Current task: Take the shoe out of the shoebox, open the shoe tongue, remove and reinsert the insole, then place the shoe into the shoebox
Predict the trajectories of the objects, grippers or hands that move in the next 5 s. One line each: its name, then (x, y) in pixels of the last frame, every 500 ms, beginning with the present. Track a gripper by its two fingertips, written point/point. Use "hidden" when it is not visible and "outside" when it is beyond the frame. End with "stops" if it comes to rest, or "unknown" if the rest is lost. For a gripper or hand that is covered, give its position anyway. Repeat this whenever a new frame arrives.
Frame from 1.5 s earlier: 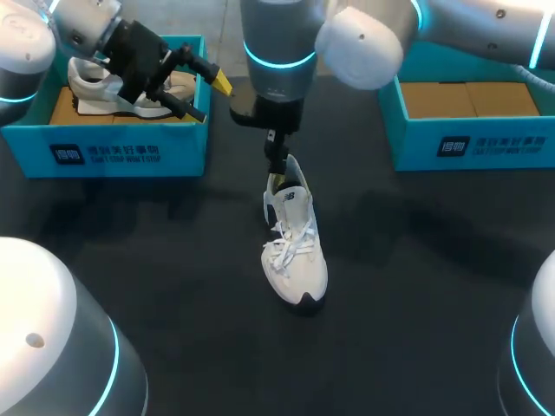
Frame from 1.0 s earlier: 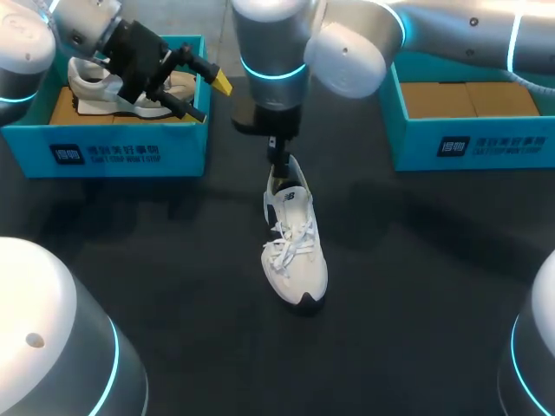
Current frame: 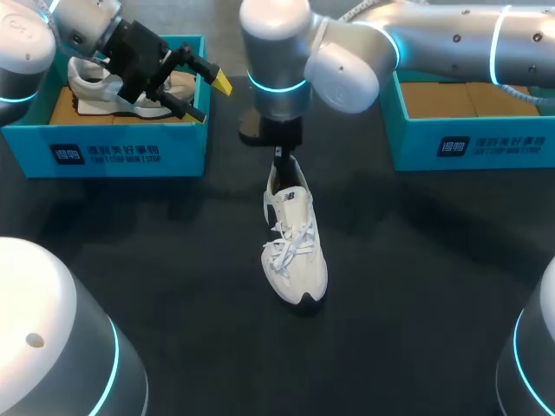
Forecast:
white sneaker: (295, 234) (295, 227) (295, 221) (298, 207) (304, 184) (310, 161) (325, 142) (353, 131) (383, 121) (422, 114) (452, 109)
robot's right gripper: (289, 184)/(291, 151) (290, 180)/(291, 164) (287, 173)/(288, 167) (293, 150)/(293, 145) (299, 127)/(299, 121) (305, 97)/(306, 91) (304, 93)/(304, 87) (315, 92)/(316, 86) (375, 69)/(375, 64) (418, 58)/(417, 52) (428, 59)/(428, 53)

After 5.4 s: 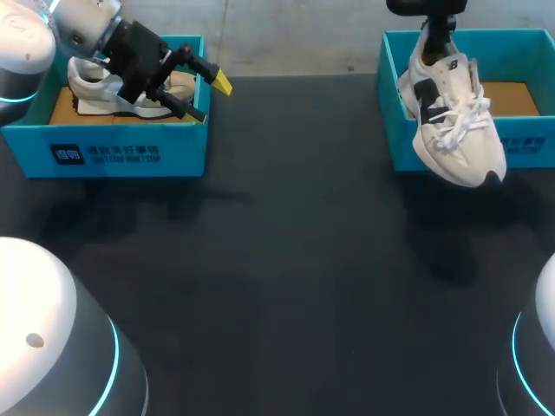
white sneaker: (452, 109) (457, 106) (500, 91) (538, 89) (547, 91) (550, 90) (551, 90) (543, 94) (527, 82) (515, 68) (511, 65)
robot's right gripper: (428, 59)/(427, 53) (435, 56)/(434, 50) (478, 44)/(477, 38) (523, 47)/(523, 42) (533, 49)/(533, 44) (538, 50)/(538, 44) outside outside outside outside outside

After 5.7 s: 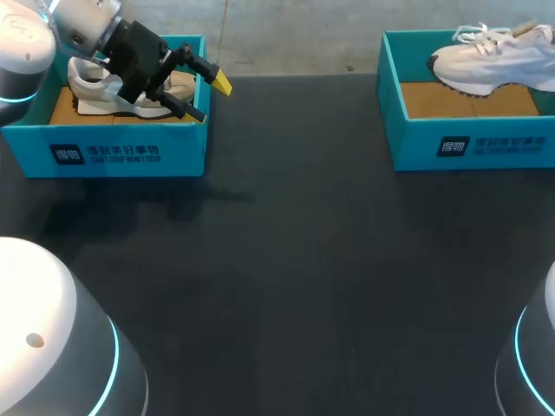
white sneaker: (506, 61) (502, 70) (498, 79) (495, 87) (493, 94) (490, 102) (490, 108) (489, 115) (488, 120) stops
robot's right gripper: outside outside outside outside outside outside outside (553, 122)/outside (552, 130)/outside (540, 126)/outside (534, 106)/outside

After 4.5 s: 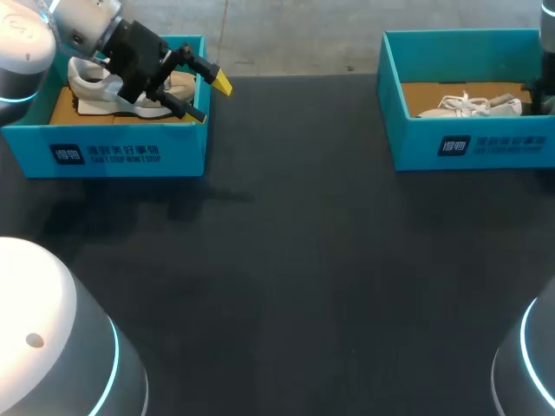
robot's left gripper: (228, 92)/(205, 118) (228, 92)/(205, 118) (228, 92)/(205, 118) (228, 92)/(205, 118) (228, 92)/(205, 118) (228, 92)/(205, 118) (228, 93)/(204, 118) (224, 89)/(197, 110) (198, 76)/(163, 88) (163, 71)/(126, 81) (163, 71)/(127, 80)
robot's right gripper: (540, 126)/outside (534, 106)/outside (530, 87)/outside (513, 99)/outside (498, 116)/(544, 110) stops

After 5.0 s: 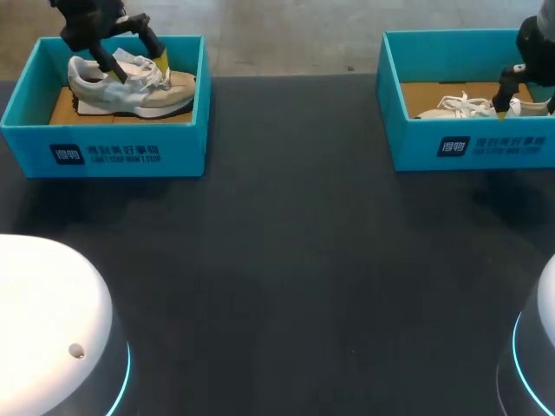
robot's left gripper: (163, 71)/(127, 80) (154, 82)/(117, 87) (118, 87)/(80, 89) (105, 82)/(64, 80) (106, 80)/(65, 79) (86, 82)/(46, 80) (86, 70)/(47, 66) (88, 65)/(50, 62) (90, 64)/(54, 62) (89, 70)/(62, 69) (87, 81)/(64, 79)

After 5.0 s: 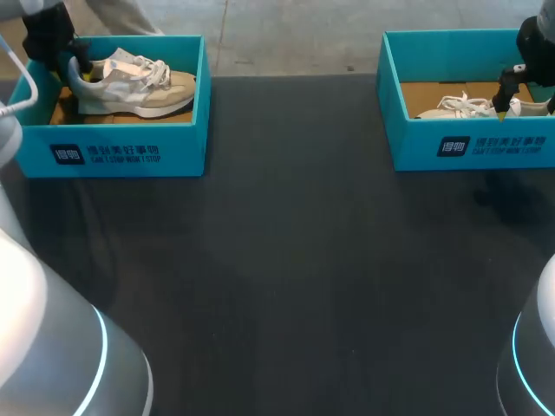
beige and white sneaker: (130, 87) (130, 87) (127, 84) (120, 73) (114, 62) (108, 50) (102, 36) (97, 33) (97, 36) (108, 31) (129, 34)
robot's left gripper: (87, 81)/(64, 79) (83, 85)/(69, 84) (76, 86)/(68, 86) (73, 83)/(68, 83) (64, 69)/(59, 69) (51, 49)/(46, 48) (42, 31)/(36, 30) (37, 31)/(30, 30) (37, 32)/(30, 31) (46, 26)/(39, 25) (65, 23)/(58, 21)

